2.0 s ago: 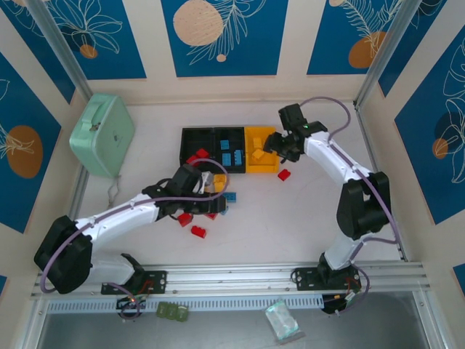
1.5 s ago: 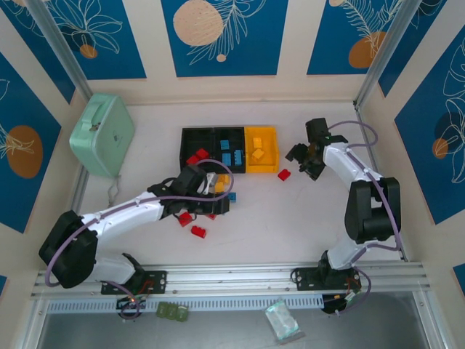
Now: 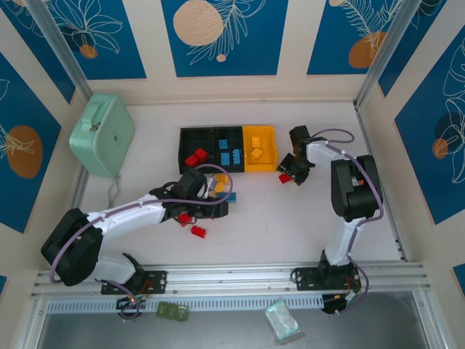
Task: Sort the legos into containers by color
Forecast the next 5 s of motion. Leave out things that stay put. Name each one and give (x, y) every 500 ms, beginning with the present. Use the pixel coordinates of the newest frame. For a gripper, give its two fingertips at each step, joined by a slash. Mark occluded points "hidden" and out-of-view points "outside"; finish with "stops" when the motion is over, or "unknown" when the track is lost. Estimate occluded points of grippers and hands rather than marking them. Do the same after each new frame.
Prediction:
red lego brick: (285, 177) (284, 179) (288, 180) hidden hidden (198, 150) (193, 151) stops
robot's left gripper: (215, 212)/(227, 211) (214, 213)/(226, 213) (214, 213)/(226, 212) (195, 211)/(208, 208) (175, 220)/(188, 214) (172, 223)/(186, 218) (172, 224)/(185, 219) (174, 220)/(187, 215) (182, 210)/(197, 205) (194, 198)/(211, 194) (199, 196)/(206, 195)
robot's right gripper: (282, 174)/(293, 181) (281, 178)/(289, 184) (285, 181)/(291, 184) (266, 162)/(272, 164) (212, 146)/(218, 148) (195, 150)/(201, 152) (191, 150)/(202, 153) (200, 151)/(211, 153) (241, 181)/(253, 183) (262, 207)/(274, 210) (261, 205)/(273, 209)

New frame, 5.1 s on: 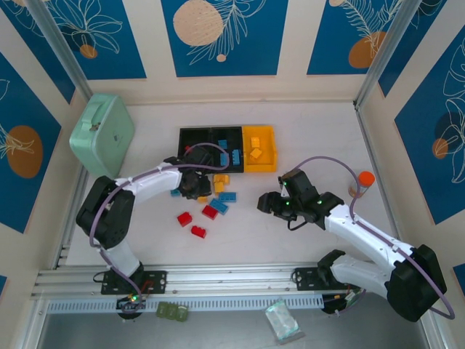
yellow lego brick: (203, 198) hidden hidden (265, 157) stops
robot's left gripper: (199, 194)/(206, 193) (216, 169)/(223, 168) (250, 153)/(257, 154) (262, 152)/(269, 152) (262, 155)/(273, 155) (254, 157)/(267, 158) (217, 188)/(231, 191) (211, 189)/(225, 190) (216, 188)/(223, 188) (222, 181)/(228, 181) (251, 154)/(257, 154)
robot's right gripper: (261, 205)/(273, 209) (264, 204)/(275, 208) (284, 208)/(295, 216) (288, 213)/(299, 221) (289, 213)/(299, 221) (282, 214)/(294, 221) (264, 210)/(278, 215) (262, 210)/(276, 214) (263, 211)/(276, 215) (263, 209)/(276, 213) (276, 202)/(288, 208)

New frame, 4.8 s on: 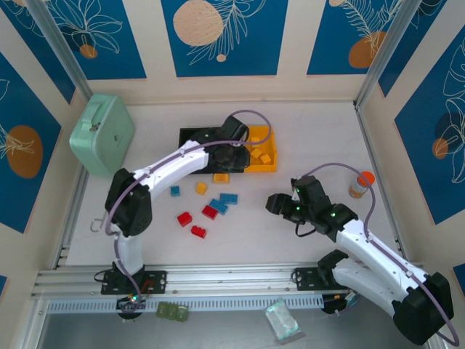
robot's left gripper: (239, 162)/(245, 163) (260, 148)/(266, 148) (261, 149)/(269, 149) (260, 147)/(272, 147) (237, 157)/(251, 159) (194, 188)/(208, 190) (194, 186)/(208, 188) (194, 189)/(207, 191) (197, 188)/(203, 189) (212, 181)/(217, 182) (240, 155)/(246, 155)
robot's right gripper: (269, 204)/(282, 209) (279, 208)/(291, 215) (282, 209)/(294, 216) (282, 211)/(294, 218) (271, 211)/(284, 217) (256, 209)/(270, 212) (241, 209)/(256, 210) (241, 209)/(256, 210) (241, 209)/(256, 210) (257, 198)/(272, 202) (275, 202)/(289, 210)

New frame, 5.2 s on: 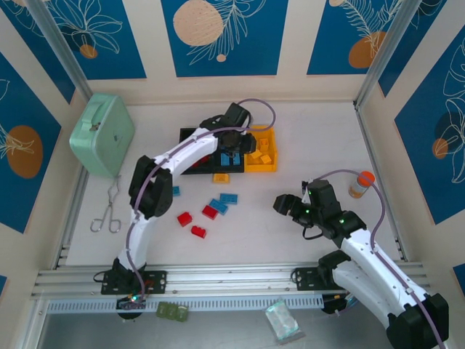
long blue lego brick: (228, 198) (228, 198) (228, 198) (228, 198) (228, 198) (228, 198) (229, 192) (231, 182) (229, 153) (228, 141) (227, 143)
robot's left gripper: (247, 149)/(253, 149) (256, 143)/(262, 143) (258, 146)/(270, 147) (227, 162)/(240, 164) (184, 203)/(199, 201) (177, 217)/(191, 214) (176, 219)/(191, 215) (180, 218)/(194, 214) stops
robot's right gripper: (277, 204)/(291, 211) (279, 205)/(293, 213) (279, 206)/(293, 215) (269, 207)/(285, 213) (241, 198)/(264, 202) (221, 192)/(246, 194) (224, 198)/(242, 199) (226, 187)/(241, 189) (223, 148)/(238, 151) (222, 136)/(235, 140) (219, 133)/(235, 139)

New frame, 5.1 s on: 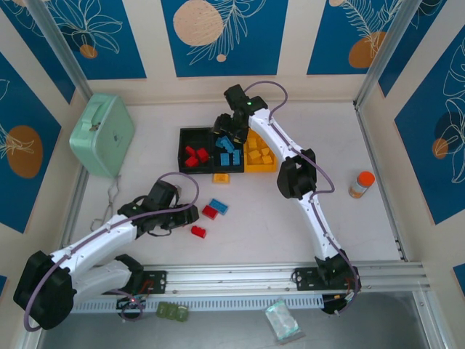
long blue lego brick: (219, 207) (219, 207) (219, 207) (219, 207) (219, 207) (218, 205) (231, 188) (237, 154) (228, 155) (221, 158) (220, 159)
robot's left gripper: (182, 219)/(195, 215) (181, 218)/(195, 214) (176, 222)/(190, 217) (176, 222)/(190, 217) (176, 224)/(190, 219) (176, 224)/(190, 219) (182, 219)/(196, 214) (196, 197)/(209, 192) (193, 198)/(206, 193) (191, 202)/(204, 197) (186, 205)/(199, 200)
robot's right gripper: (219, 133)/(235, 139) (218, 141)/(235, 145) (225, 181)/(243, 181) (221, 211)/(235, 202) (219, 215)/(230, 204) (222, 212)/(227, 207) (233, 196)/(239, 192) (234, 158)/(241, 158) (224, 157)/(231, 158) (219, 160)/(230, 161) (220, 161)/(233, 163)

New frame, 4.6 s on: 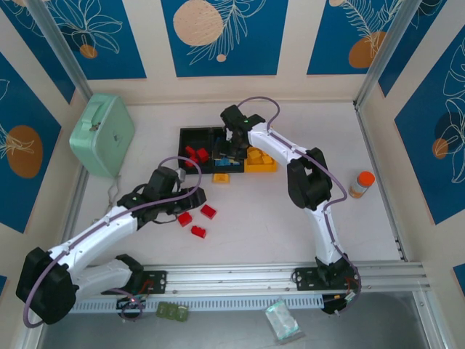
red lego brick: (185, 219) (185, 219) (185, 219) (185, 220) hidden hidden hidden (201, 145) stops
robot's left gripper: (191, 202)/(204, 197) (184, 207)/(198, 202) (172, 222)/(190, 214) (174, 224)/(191, 217) (181, 214)/(191, 210) (187, 176)/(196, 173) (194, 147)/(202, 144) (195, 143)/(204, 139) (191, 144)/(205, 140) (188, 145)/(202, 140) (176, 169)/(191, 165)
robot's right gripper: (218, 159)/(230, 161) (222, 162)/(235, 163) (228, 198)/(243, 196) (231, 216)/(245, 212) (227, 217)/(241, 213) (223, 218)/(237, 214) (223, 217)/(237, 213) (225, 216)/(240, 212) stops

